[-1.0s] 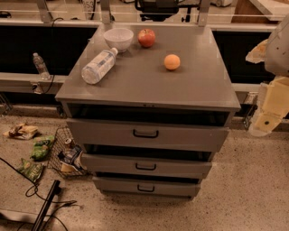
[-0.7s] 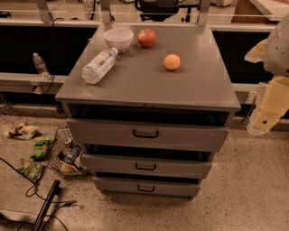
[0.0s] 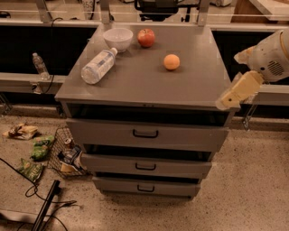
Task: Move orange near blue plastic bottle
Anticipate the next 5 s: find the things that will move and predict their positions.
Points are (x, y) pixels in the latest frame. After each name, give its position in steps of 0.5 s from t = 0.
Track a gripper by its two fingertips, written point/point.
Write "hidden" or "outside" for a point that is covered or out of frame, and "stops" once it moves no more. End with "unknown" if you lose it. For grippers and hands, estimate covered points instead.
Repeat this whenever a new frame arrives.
orange: (172, 62) (172, 62) (172, 62) (172, 62) (172, 62) (172, 62) (172, 62) (172, 62) (172, 61) (162, 60) (153, 59)
robot gripper: (219, 106)/(236, 57) (210, 93)/(231, 53) (201, 81)/(227, 49) (191, 71)/(220, 46) (182, 68)/(209, 46) (175, 67)/(200, 47) (167, 67)/(190, 47) (163, 66)/(178, 51) (163, 63)/(169, 54) (154, 62)/(160, 53) (144, 61)/(150, 52)

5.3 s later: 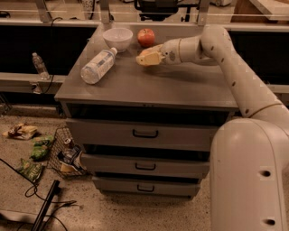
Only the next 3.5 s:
orange: (146, 58) (134, 59) (127, 59) (124, 59) (122, 60) stops
robot gripper: (138, 60)/(144, 51) (126, 60)/(132, 51) (120, 60)/(125, 51) (116, 61)/(121, 52) (115, 62)/(119, 53) (113, 63)/(119, 54) (115, 65)/(124, 51) (122, 62)/(136, 44)

